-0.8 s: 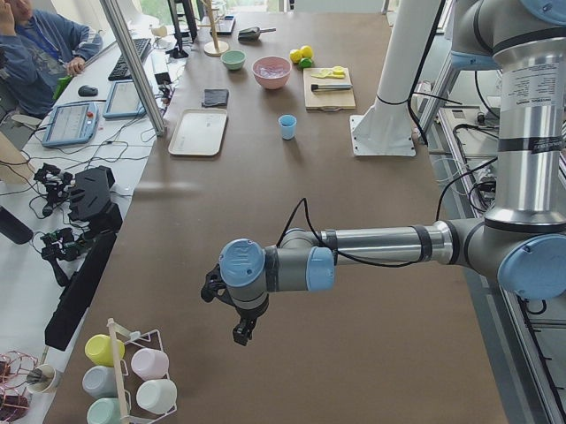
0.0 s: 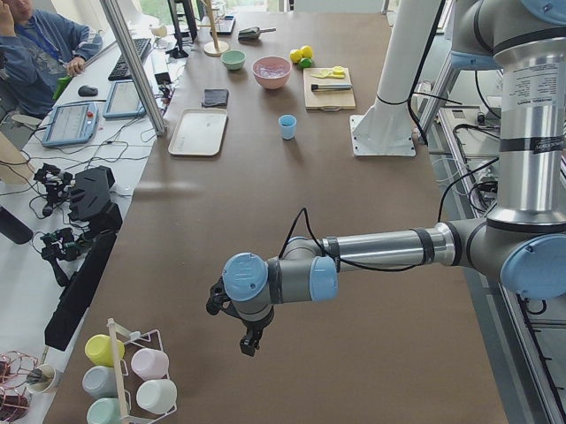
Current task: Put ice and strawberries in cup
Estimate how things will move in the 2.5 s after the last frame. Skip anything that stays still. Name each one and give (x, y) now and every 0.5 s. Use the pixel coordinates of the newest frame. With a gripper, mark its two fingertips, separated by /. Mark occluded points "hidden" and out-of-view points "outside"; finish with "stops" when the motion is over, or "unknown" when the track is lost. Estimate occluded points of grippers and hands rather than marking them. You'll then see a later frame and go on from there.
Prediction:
robot's left gripper: (256, 346)/(270, 313) (260, 352)/(272, 319) (259, 357)/(272, 324) stops

